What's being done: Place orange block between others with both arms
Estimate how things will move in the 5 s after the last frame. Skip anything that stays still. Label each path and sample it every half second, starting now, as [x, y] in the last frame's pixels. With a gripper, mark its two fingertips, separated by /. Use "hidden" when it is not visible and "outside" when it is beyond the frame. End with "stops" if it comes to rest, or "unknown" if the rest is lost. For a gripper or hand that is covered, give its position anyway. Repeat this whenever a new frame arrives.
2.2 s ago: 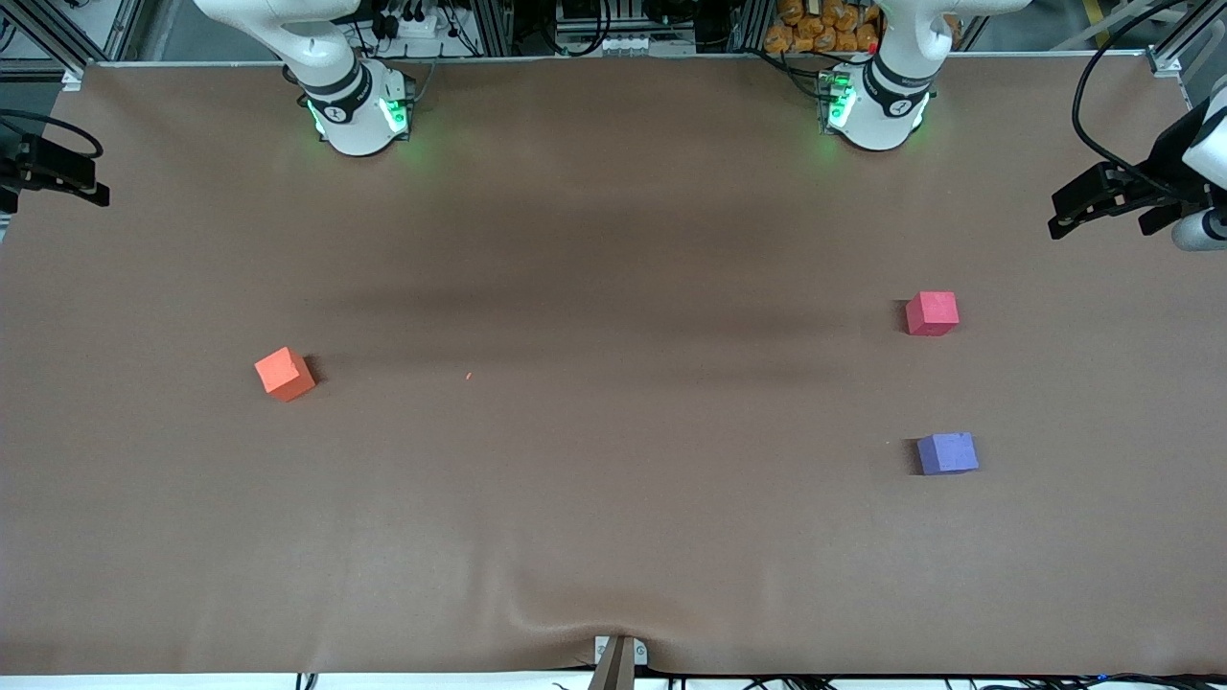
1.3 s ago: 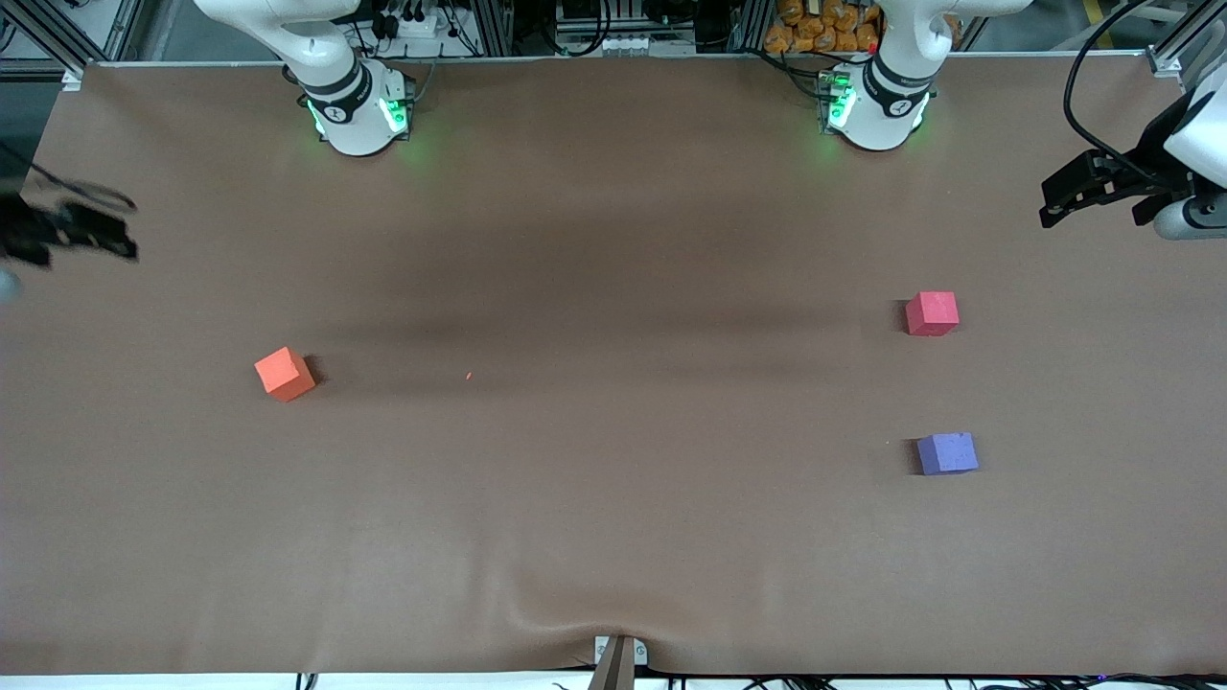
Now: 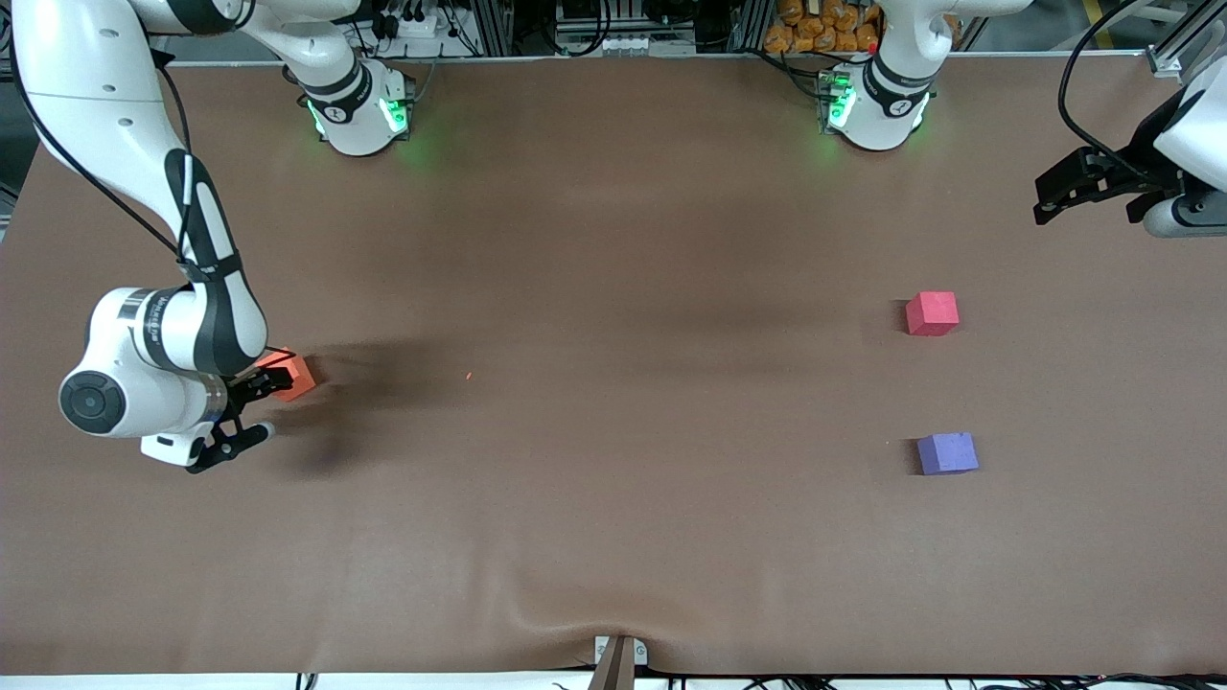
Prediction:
orange block: [286, 374] [286, 374] [286, 374] [286, 374] [287, 377] [288, 383] [328, 413] [445, 372] [561, 331] [647, 305] [651, 318]
robot's right gripper: [237, 408]/[284, 384] [254, 396]/[297, 372] [255, 398]/[298, 373] [256, 400]/[298, 374] [261, 392]/[302, 367] [270, 391]/[295, 376] [315, 424]/[340, 412] [484, 375]/[512, 371] [602, 321]/[630, 321] [636, 295]/[663, 296] [639, 313]/[665, 314]

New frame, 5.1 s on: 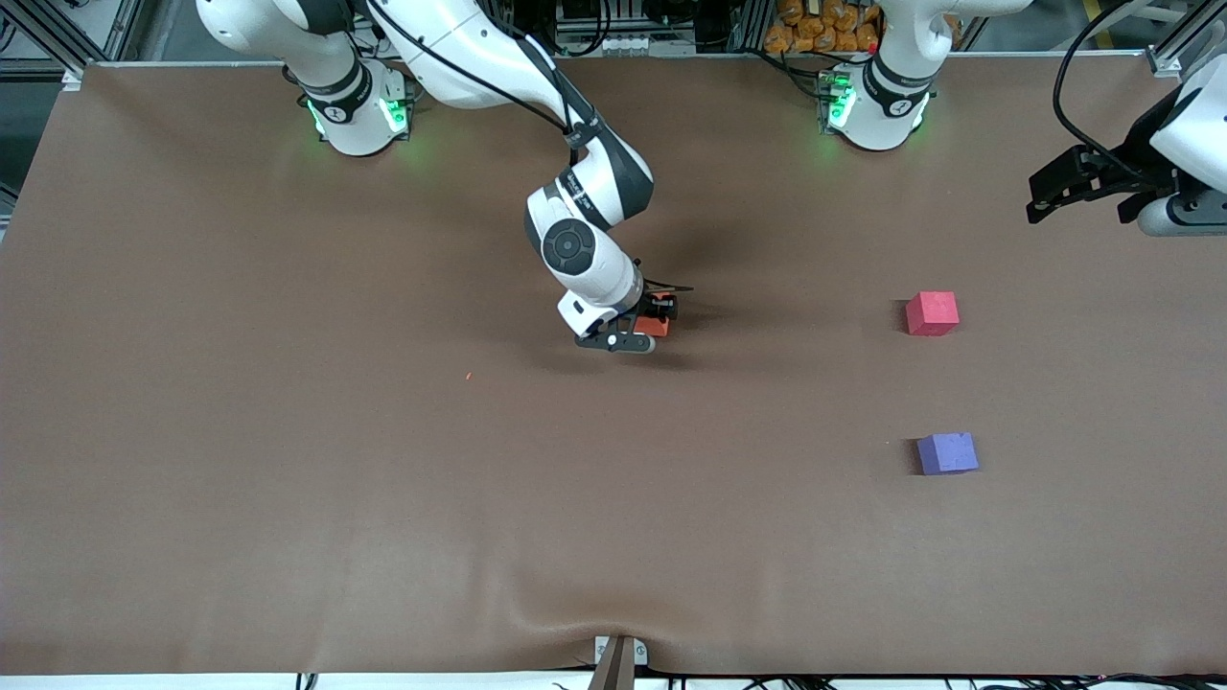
orange block: [652, 320] [652, 320] [652, 320] [652, 320] [652, 320] [652, 321] [653, 324] [653, 328] [703, 336] [817, 351] [910, 366]
robot's left gripper: [1033, 217]/[1116, 215] [994, 239]/[1073, 241] [839, 264]/[910, 275] [690, 272]/[747, 291] [642, 290]/[694, 301] [630, 304]/[679, 314] [627, 305]/[674, 316] [633, 311]/[674, 321] [660, 332]/[688, 337] [802, 354]/[835, 351] [898, 367]/[928, 364]
robot's right gripper: [638, 316]/[665, 317] [622, 328]/[670, 331] [532, 319]/[587, 324] [332, 260]/[401, 262] [139, 212]/[214, 207] [55, 212]/[135, 205] [27, 212]/[109, 204] stops

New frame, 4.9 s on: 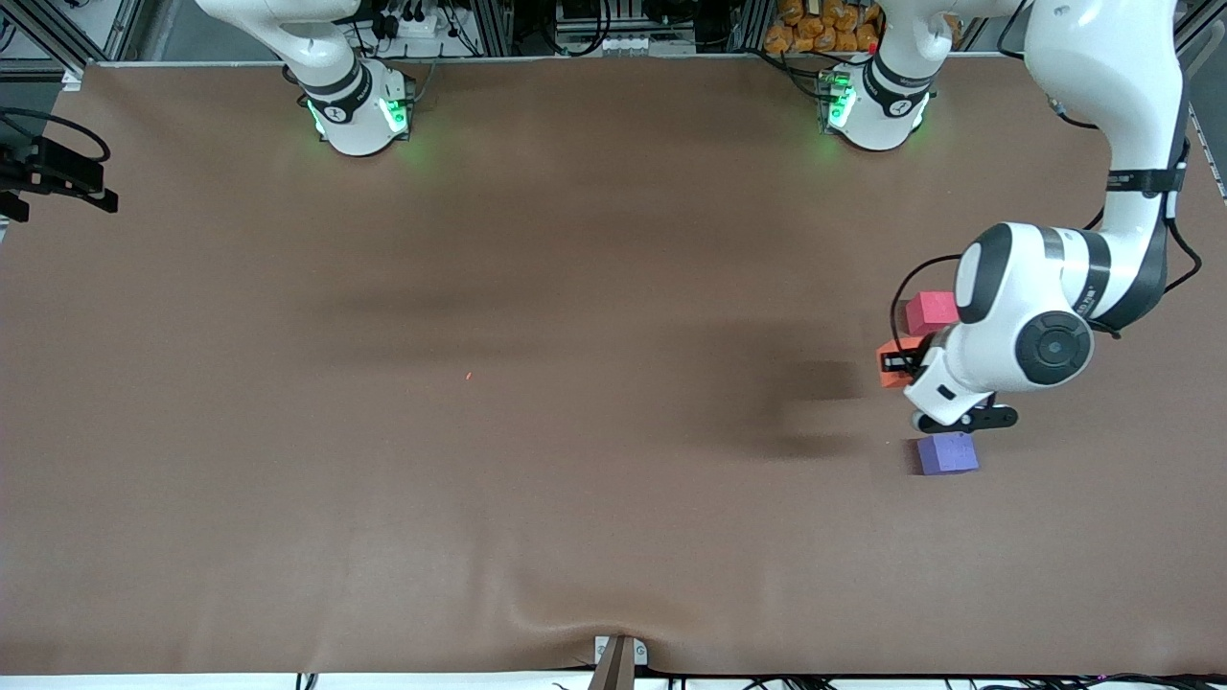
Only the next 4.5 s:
orange block: [901, 362] [927, 374] [938, 379] stops
robot's left gripper: [889, 362]/[921, 359] [918, 371]/[948, 370] [929, 378]/[958, 377] [922, 380]/[950, 379] [925, 380]/[954, 379] [917, 383]/[964, 383] [958, 391]/[1019, 391] [1051, 335]/[1132, 332] [1061, 255]/[1145, 253] [1044, 218]/[1126, 215]

